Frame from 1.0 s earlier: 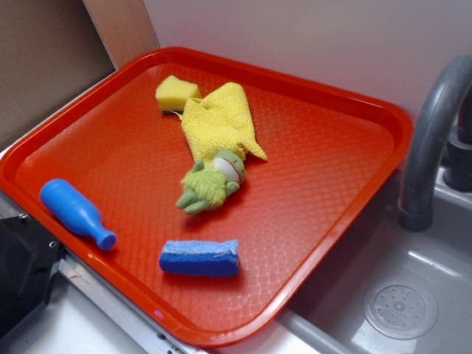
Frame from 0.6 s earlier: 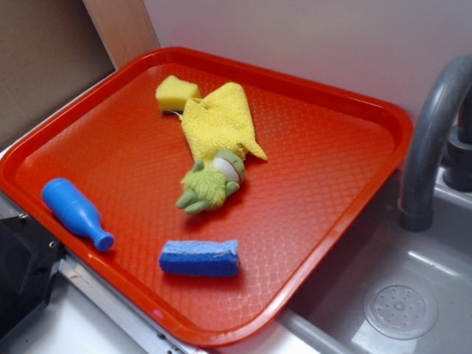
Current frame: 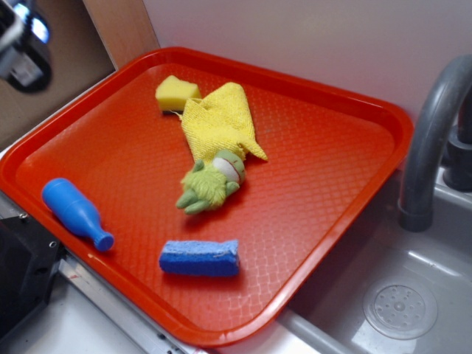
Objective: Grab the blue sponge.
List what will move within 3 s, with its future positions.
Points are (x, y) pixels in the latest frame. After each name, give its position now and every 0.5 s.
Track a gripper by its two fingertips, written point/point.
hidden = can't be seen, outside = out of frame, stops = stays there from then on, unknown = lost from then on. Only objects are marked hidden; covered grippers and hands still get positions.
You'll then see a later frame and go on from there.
blue sponge: (200, 258) (200, 258) (200, 258) (200, 259) (200, 264) (188, 220) (139, 94)
robot's right gripper: (55, 32)/(63, 62) (170, 125)/(162, 174) (212, 196)/(203, 257) (230, 240)/(220, 303) (233, 254)/(227, 296) (221, 219)/(219, 255) (165, 73)/(179, 98)

